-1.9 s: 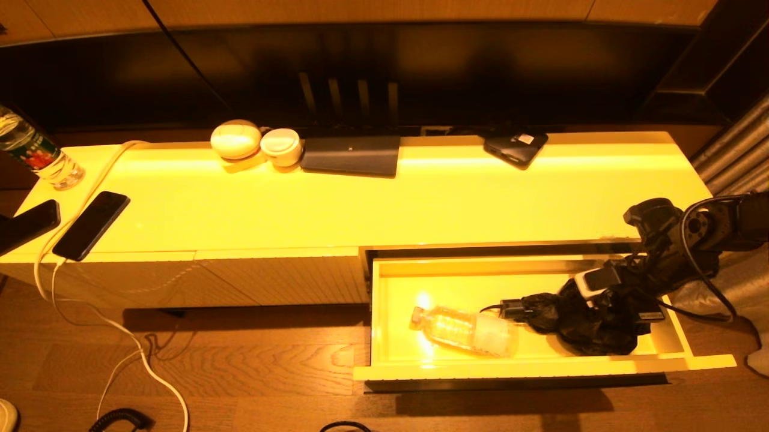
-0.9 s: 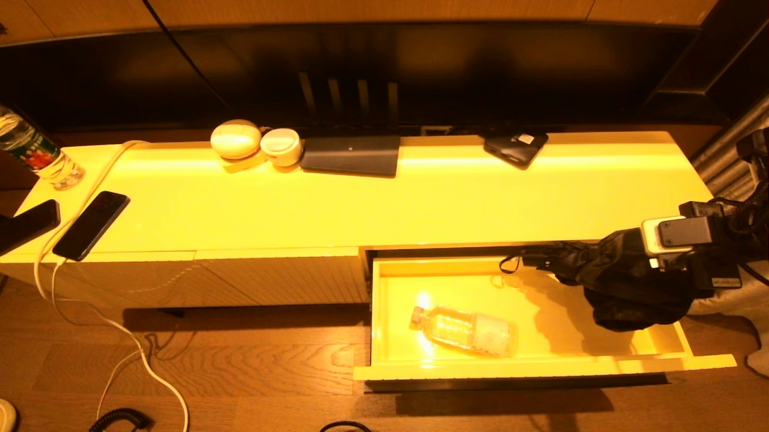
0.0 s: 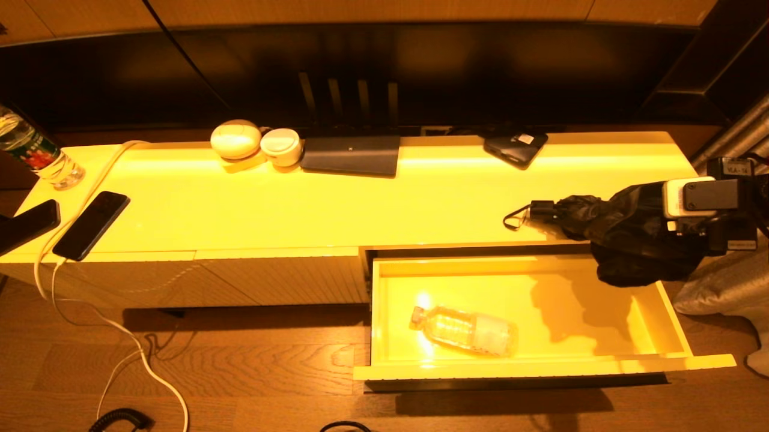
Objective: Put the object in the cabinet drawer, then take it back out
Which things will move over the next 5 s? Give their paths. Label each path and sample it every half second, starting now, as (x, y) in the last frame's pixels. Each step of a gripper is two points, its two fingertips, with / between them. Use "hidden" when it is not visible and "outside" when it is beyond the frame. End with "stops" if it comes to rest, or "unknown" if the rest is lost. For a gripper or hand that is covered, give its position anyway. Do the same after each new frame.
black folded umbrella: (626, 229) (601, 204) (603, 203) stops
robot's right gripper: (665, 196)/(665, 194) (629, 179)/(629, 177) (625, 197)/(628, 174) (644, 176)/(654, 127) (645, 199)/(655, 129) (598, 295)/(589, 225) (559, 318)/(547, 258) (531, 315)/(519, 259) (528, 309)/(513, 256) (512, 314)/(499, 264) (501, 311)/(490, 263)

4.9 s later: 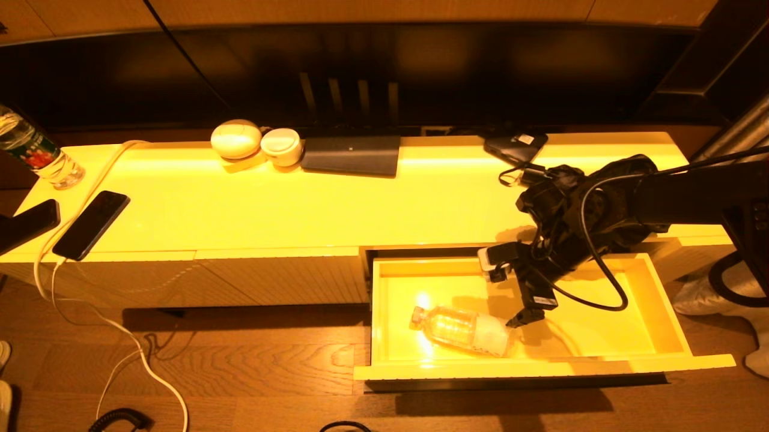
clear plastic bottle with white cap: (465, 330) (463, 331) (455, 333) (453, 334) (450, 336) (447, 340) stops
robot's right gripper: (502, 311)/(491, 262) (494, 314)/(485, 267) (485, 311)/(478, 265) (479, 307)/(474, 261) (469, 310)/(464, 264) (462, 312)/(458, 266) (460, 315)/(456, 269) (464, 307)/(459, 260) (465, 298)/(462, 251) (463, 305)/(458, 257) (457, 315)/(451, 267)

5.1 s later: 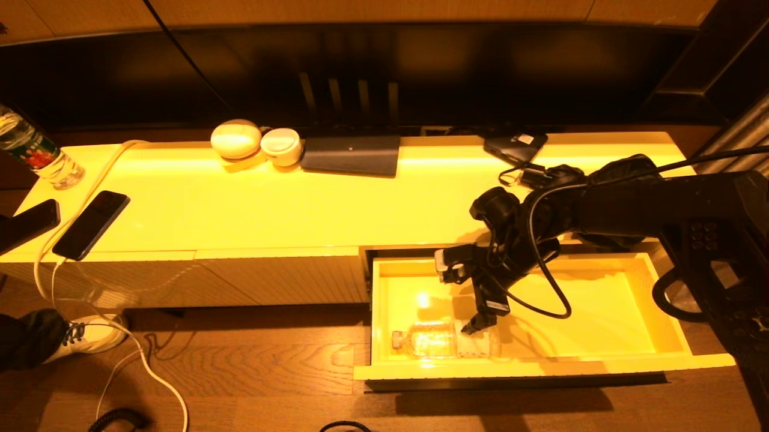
robot's right gripper: (456, 316)/(450, 268) (453, 321)/(447, 273) (452, 324)/(446, 276) (451, 328)/(444, 280) (449, 329)/(442, 280) (447, 331)/(440, 281) (447, 331)/(439, 282) (446, 333)/(439, 284) (446, 337)/(438, 288) stops

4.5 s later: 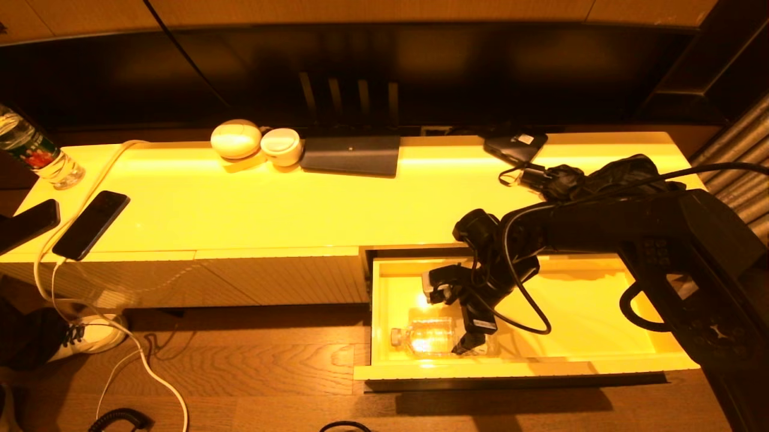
clear plastic bottle with white cap: (445, 338) (445, 338) (445, 338) (445, 336) (448, 331) (475, 305) (501, 278) (523, 222) (510, 150) (499, 123) (494, 125)
robot's right gripper: (447, 337)/(440, 289) (446, 339)/(439, 292) (446, 341)/(439, 293) (444, 329)/(441, 303) (444, 329)/(441, 306) (458, 313)/(454, 290) (497, 283)/(493, 256) (526, 226)/(532, 198) (496, 137)/(524, 127) (468, 125)/(496, 123) (468, 111)/(494, 118)

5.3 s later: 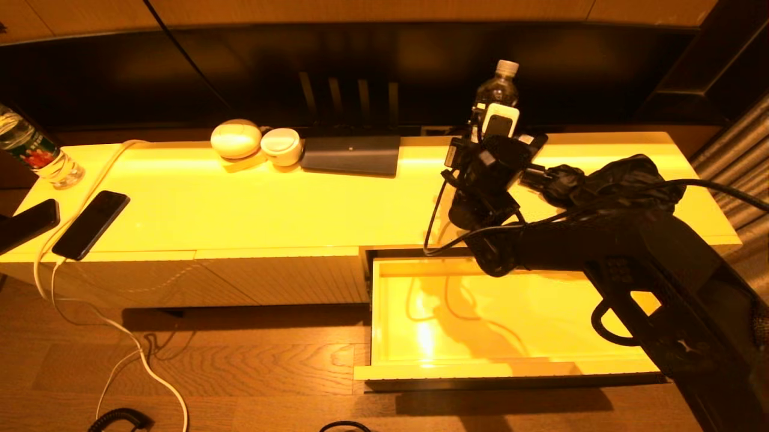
clear plastic bottle with white cap: (491, 126) (480, 136) (467, 144) (462, 149) stops
robot's right gripper: (465, 113)/(491, 120) (456, 123)/(483, 129) (441, 139)/(467, 142) (437, 149)/(462, 151) (432, 145)/(473, 147) (448, 92)/(504, 100) outside/(588, 5) outside (622, 160)/(676, 143) (612, 343)/(613, 342) outside

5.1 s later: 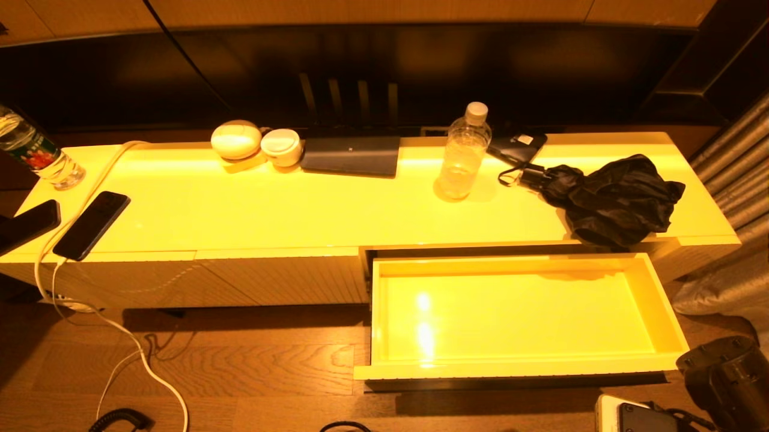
cabinet drawer with dark handle: (526, 319) (526, 319) (526, 319) (523, 301) (518, 279) (512, 259) (508, 241) stops
robot's right gripper: outside (573, 426)/(573, 425) (553, 385)/(554, 383) (535, 342)/(535, 341) (524, 314)/(524, 313) (513, 275)/(513, 274) (503, 253)/(504, 252) (521, 250)/(522, 249) (640, 224)/(641, 224) outside outside

